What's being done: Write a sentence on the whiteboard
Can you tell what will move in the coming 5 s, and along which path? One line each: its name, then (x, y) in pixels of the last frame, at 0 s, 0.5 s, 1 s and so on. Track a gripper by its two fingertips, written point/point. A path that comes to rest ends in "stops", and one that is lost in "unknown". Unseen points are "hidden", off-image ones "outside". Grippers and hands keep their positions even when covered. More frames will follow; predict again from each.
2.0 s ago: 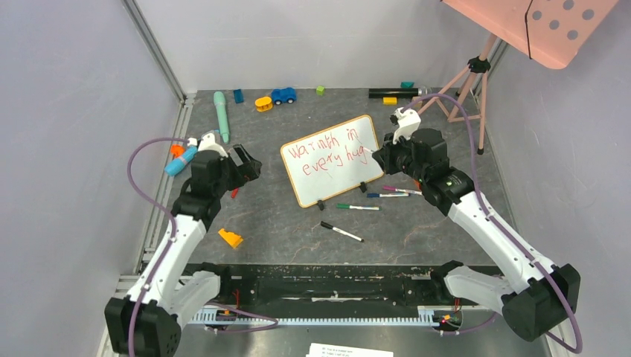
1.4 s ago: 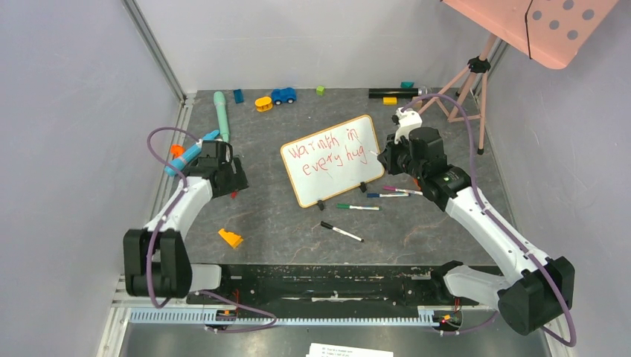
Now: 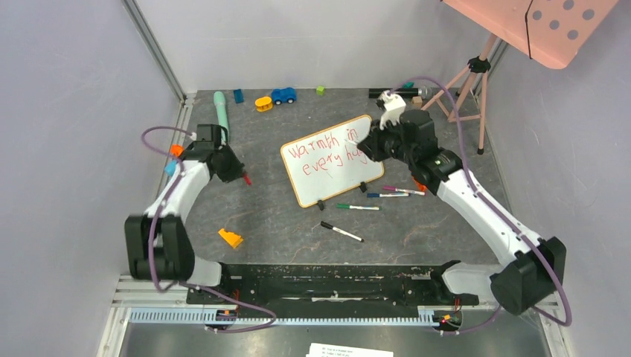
white marker with red ink: (363, 146) (304, 137) (298, 143) stops
red marker cap: (246, 179) (263, 146) (264, 142) (267, 143) (270, 143) (271, 142) (272, 141) (273, 143) (274, 143) (277, 142) (279, 140)
robot's left gripper: (244, 174)/(244, 174) (256, 144)/(256, 144) (258, 139)/(258, 139) (262, 141)/(262, 141) (263, 141)/(263, 141) (265, 139)/(265, 139) (266, 141)/(266, 141) (267, 142)/(267, 142) (267, 141)/(267, 141) (275, 142)/(275, 142) (274, 138)/(274, 138)
robot's right gripper: (358, 145)/(360, 144) (303, 134)/(305, 133) (295, 147)/(296, 146) (292, 149)/(294, 148) (293, 148)/(294, 147) (293, 147)/(295, 146) (295, 146)/(296, 144) (295, 145)/(297, 144) (296, 144)/(297, 143) (295, 145)/(296, 144) (300, 142)/(301, 140)

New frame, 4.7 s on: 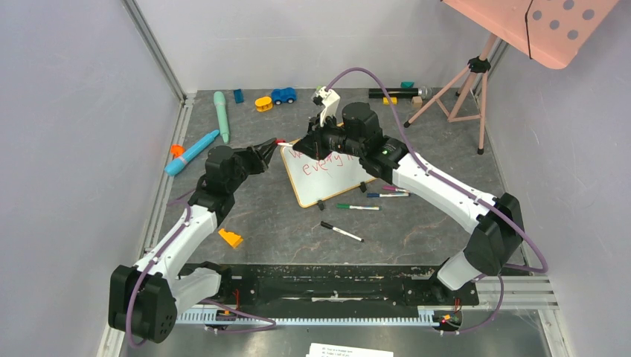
white marker with red ink: (296, 148) (298, 144) (301, 140) (300, 142) (302, 140) (302, 140) (300, 141) (299, 143) (301, 139) (303, 136) (308, 129)
red marker cap: (279, 141) (279, 139) (279, 137) (278, 137) (279, 137) (279, 137) (279, 138) (280, 139) (284, 136) (287, 131) (292, 123)
robot's left gripper: (275, 140)/(275, 140) (274, 137)/(274, 137) (273, 136)/(273, 136) (273, 136)/(273, 136) (274, 136)/(274, 136) (274, 136)/(274, 136) (274, 137)/(274, 137) (275, 138)/(275, 138) (279, 135)/(279, 135) (284, 128)/(284, 128) (288, 120)/(288, 120)
robot's right gripper: (295, 144)/(297, 143) (302, 139)/(304, 138) (302, 140)/(303, 139) (301, 141)/(303, 140) (302, 140)/(304, 139) (302, 140)/(303, 139) (301, 141)/(302, 141) (301, 143)/(302, 141) (300, 140)/(302, 139) (301, 133)/(302, 132) (303, 127)/(304, 126)

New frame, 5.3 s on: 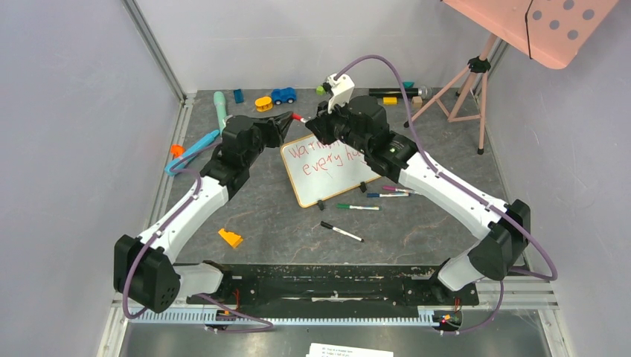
white marker with red ink: (312, 124) (323, 124) (334, 123) (346, 129) (359, 142) (377, 153) (396, 164) (387, 183) stops
red marker cap: (296, 116) (307, 116) (319, 116) (331, 124) (347, 137) (366, 148) (385, 160) (391, 169) stops
robot's left gripper: (294, 115)/(294, 115) (300, 118)/(300, 118) (313, 121)/(313, 121) (324, 113)/(324, 112) (296, 134)/(302, 110) (255, 163)/(277, 150) (251, 168)/(275, 162) (245, 171)/(270, 165) (228, 172)/(254, 167) (225, 188)/(251, 186) (225, 187)/(251, 186)
robot's right gripper: (306, 123)/(308, 122) (312, 125)/(314, 124) (323, 127)/(324, 125) (332, 118)/(334, 117) (370, 141)/(371, 141) (405, 171)/(407, 171) (398, 164)/(399, 165) (393, 154)/(416, 163) (430, 172)/(458, 177) (419, 176)/(447, 176) (420, 173)/(450, 173)

